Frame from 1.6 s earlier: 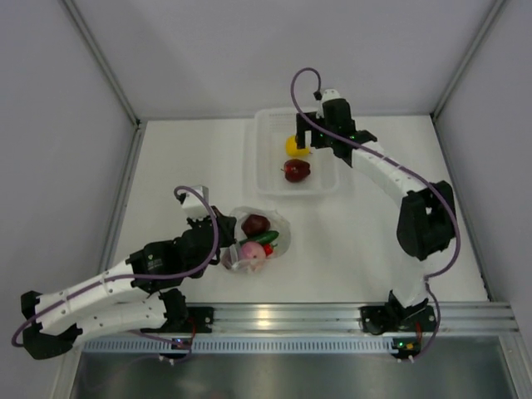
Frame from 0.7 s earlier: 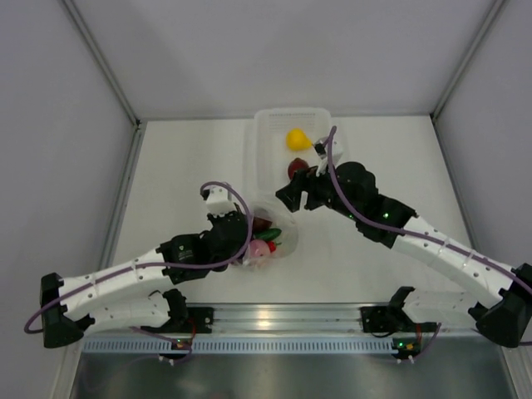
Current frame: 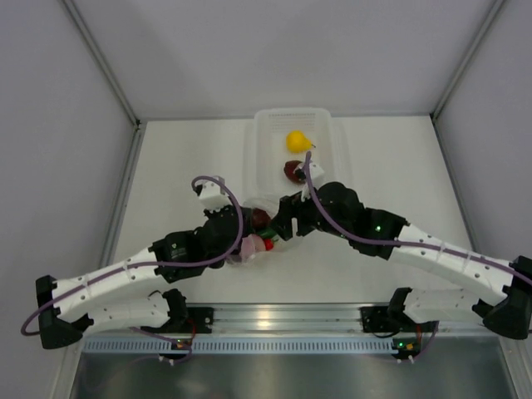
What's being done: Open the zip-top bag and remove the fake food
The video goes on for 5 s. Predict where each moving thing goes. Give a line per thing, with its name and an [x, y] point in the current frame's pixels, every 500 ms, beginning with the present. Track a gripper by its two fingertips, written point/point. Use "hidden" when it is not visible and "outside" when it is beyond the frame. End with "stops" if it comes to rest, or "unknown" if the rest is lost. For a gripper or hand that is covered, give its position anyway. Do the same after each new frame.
clear zip-top bag: [259, 232] [263, 234] [265, 237] [263, 240] [265, 245] [269, 250] [274, 253] [283, 250] [285, 242] [276, 240] [262, 243]
pink onion: [253, 247] [259, 247] [263, 248] [261, 249] hidden hidden hidden hidden [265, 234] [260, 239] [294, 184]
red chili pepper: [262, 247] [270, 246] [271, 249] [266, 254] hidden hidden hidden hidden hidden [288, 266] [273, 260]
green cucumber: [262, 234] hidden hidden hidden hidden hidden hidden hidden hidden hidden [256, 248]
dark maroon round fruit: [258, 219] [264, 220] [268, 221] hidden hidden hidden hidden hidden hidden hidden [249, 236]
small purple food piece: [235, 254] [244, 257] [249, 259] hidden hidden hidden hidden hidden [294, 261] [285, 269] [258, 273]
robot's left gripper: [249, 210]/[249, 210] [253, 203]/[253, 203] [259, 218]/[259, 218] [244, 222]/[244, 222] [244, 226]/[244, 226] [248, 230]/[248, 230] [251, 236]/[251, 236] [257, 243]/[257, 243] [252, 236]/[252, 236] [245, 233]/[245, 233] [233, 228]/[233, 228]
robot's right gripper: [269, 223]/[288, 212] [284, 222]/[295, 217] [261, 237]/[274, 236] [247, 246]/[269, 243] [245, 259]/[273, 253] [255, 266]/[278, 260] [264, 263]/[285, 256] [265, 244]/[286, 235] [253, 239]/[272, 228] [237, 250]/[244, 239] [292, 161]/[308, 154]

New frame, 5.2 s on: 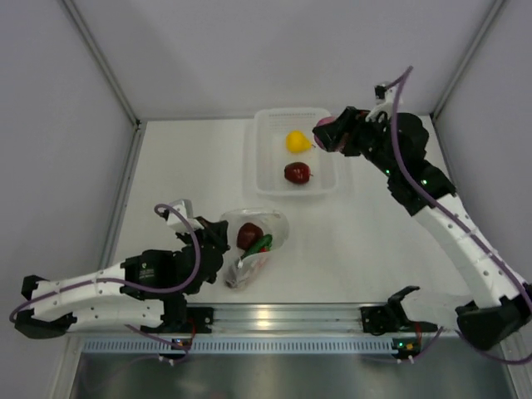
clear zip-top bag: [254, 246] [235, 238] [249, 243] [256, 243] [253, 247] [261, 249] [269, 256] [276, 258] [279, 263] stops
pink onion: [327, 133] [306, 146] [285, 150] [277, 142] stops
red chili pepper: [258, 254] [228, 253] [235, 255] [238, 257] [247, 259] [270, 259] [275, 262] [278, 267] [281, 274] hidden hidden
green cucumber: [256, 248] [229, 242] [234, 244] [237, 244] [250, 251] [256, 259] [266, 263] [268, 267] [273, 271] [279, 273] [284, 281]
dark maroon round fruit: [249, 236] [223, 226] hidden hidden hidden [249, 275] [263, 279] [267, 281] [267, 285] [264, 287] [258, 284]
small purple food piece: [237, 273] [208, 263] hidden hidden hidden hidden hidden hidden hidden hidden [274, 240]
robot's left gripper: [225, 222]/[225, 222] [212, 218]/[212, 218] [231, 223]/[231, 223] [244, 223]/[244, 223] [257, 224]/[257, 224] [263, 223]/[263, 223] [256, 231]/[256, 231] [263, 239]/[263, 239] [273, 243]/[273, 243] [270, 240]/[270, 240] [263, 243]/[263, 243]
robot's right gripper: [315, 129]/[336, 130] [296, 145]/[316, 145] [279, 154]/[306, 149] [287, 188]/[302, 185] [260, 222]/[273, 218] [264, 229]/[281, 224] [278, 243]/[293, 234] [281, 256]/[295, 251] [287, 260]/[302, 256] [280, 273]/[291, 263] [282, 288]/[290, 274]

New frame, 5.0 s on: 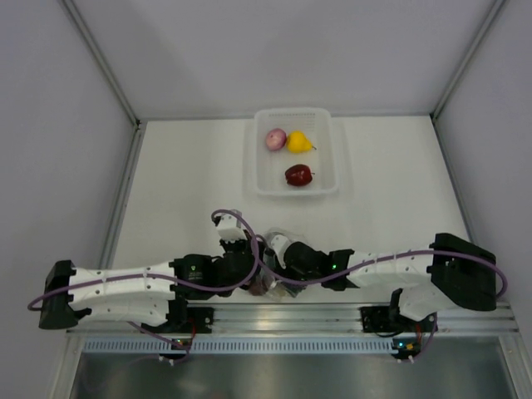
red chili pepper: hidden [273, 275] [274, 271] [285, 264] [284, 270] hidden [288, 263] [318, 199] [322, 152] hidden [318, 160]
green cucumber: [284, 281] [284, 281] hidden hidden hidden hidden [268, 260] stops
small purple food piece: [274, 239] [274, 241] [282, 235] [269, 273] hidden hidden [274, 242] stops
robot's left gripper: [264, 243]/[264, 243] [259, 243]/[259, 243] [260, 242]/[260, 242] [260, 241]/[260, 241] [261, 241]/[261, 241] [266, 239]/[266, 239] [252, 237]/[252, 237] [244, 238]/[244, 238] [243, 239]/[243, 239] [249, 241]/[249, 241] [256, 237]/[256, 237]
robot's right gripper: [282, 287]/[290, 273] [279, 285]/[285, 276] [281, 279]/[287, 270] [291, 268]/[297, 259] [294, 269]/[299, 260] [279, 267]/[285, 259] [301, 272]/[306, 262] [332, 221]/[341, 214] [326, 155]/[335, 154] [317, 155]/[326, 155] [306, 150]/[330, 147]

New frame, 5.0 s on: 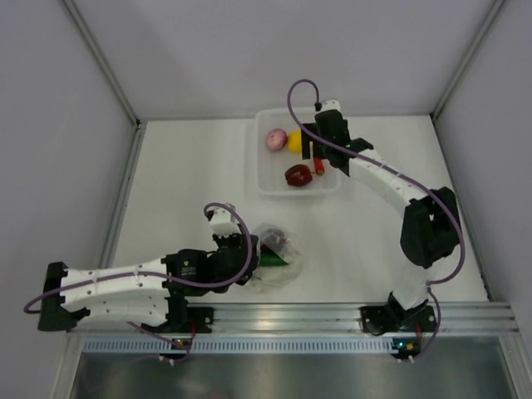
clear zip-top bag: [274, 259] [277, 242] [279, 235] [285, 238] [290, 240] [297, 241] [295, 243] [289, 245] [283, 248] [278, 250] [276, 251]
green cucumber: [269, 259] [272, 251] [281, 251] hidden hidden [294, 242] hidden hidden hidden hidden hidden
dark maroon round fruit: hidden [269, 234] [282, 233] [286, 230] [290, 228] hidden hidden hidden hidden hidden hidden
small purple food piece: [274, 241] hidden hidden hidden hidden [282, 222] hidden hidden hidden hidden hidden
robot's left gripper: [256, 237]/[256, 237] [259, 224]/[259, 224] [273, 215]/[273, 215] [283, 214]/[283, 214] [282, 220]/[282, 220] [284, 229]/[284, 229] [293, 233]/[293, 233] [293, 234]/[293, 234] [287, 237]/[287, 237] [283, 237]/[283, 237] [280, 235]/[280, 235]
robot's right gripper: [306, 150]/[330, 147] [304, 181]/[318, 177] [286, 222]/[290, 219] [291, 228]/[294, 226] [287, 243]/[293, 242] [300, 238]/[309, 239] [287, 228]/[302, 228] [280, 231]/[297, 232] [277, 236]/[283, 236] [276, 231]/[282, 231] [279, 218]/[286, 218]

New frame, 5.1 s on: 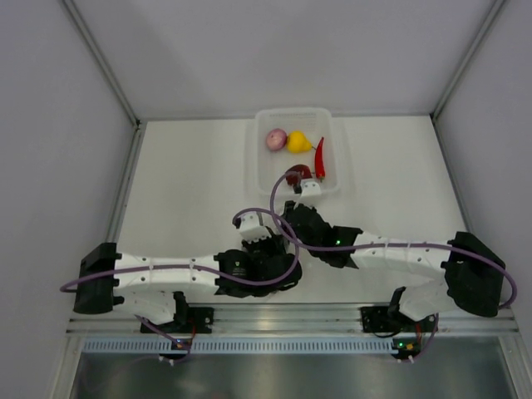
clear zip-top bag: [276, 252] [281, 251] [284, 249] [284, 246] [283, 241] [286, 238] [293, 235] [293, 236] [291, 243] [299, 243] [309, 241]
green cucumber: hidden [291, 236] [293, 228] [304, 194] [319, 154] [314, 156] [304, 167] [308, 170] stops
dark red apple: [298, 175] [298, 175] [298, 175] [298, 175] [298, 175] [296, 176] [288, 179] stops
robot's left gripper: [280, 236]/[280, 236] [277, 233]/[277, 233] [279, 235]/[279, 235] [278, 235]/[278, 235] [275, 232]/[275, 232] [273, 231]/[273, 231] [272, 221]/[272, 221] [276, 216]/[276, 216] [285, 218]/[285, 218] [294, 216]/[294, 216] [287, 219]/[287, 219]
robot's right gripper: [282, 217]/[289, 216] [290, 217]/[297, 215] [295, 208]/[302, 205] [311, 162]/[319, 161] [330, 119]/[337, 118] [308, 127]/[319, 122] [309, 131]/[327, 125] [319, 170]/[324, 168] [295, 224]/[299, 223] [285, 223]/[289, 223] [304, 228]/[307, 227]

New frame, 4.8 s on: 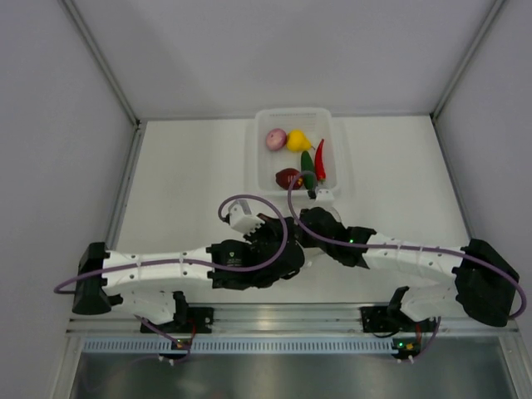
clear zip-top bag: [306, 239] [314, 244] [317, 245] [318, 246] [318, 246] [317, 241] [312, 237] [301, 235] [299, 234] [286, 233] [267, 233]
dark maroon round fruit: hidden [313, 229] [318, 231] hidden hidden hidden [305, 234] hidden hidden [320, 159] [318, 153]
small purple food piece: hidden [317, 263] [328, 255] [329, 255] [329, 257] [326, 254] [317, 253] [303, 256] [299, 254] [291, 252] [274, 254]
robot's left gripper: [290, 218]/[290, 218] [285, 223]/[285, 223] [284, 230]/[284, 230] [283, 230]/[283, 230] [285, 232]/[285, 232] [282, 229]/[282, 229] [280, 218]/[280, 218] [272, 217]/[272, 217] [267, 222]/[267, 222] [247, 226]/[247, 226] [238, 222]/[238, 222]
robot's right gripper: [294, 231]/[298, 231] [333, 212]/[337, 211] [323, 225]/[330, 223] [310, 228]/[328, 222] [305, 231]/[328, 225] [307, 226]/[328, 221] [288, 227]/[310, 218] [287, 226]/[309, 215] [285, 206]/[308, 195] [318, 142]/[343, 140] [303, 145]/[324, 142]

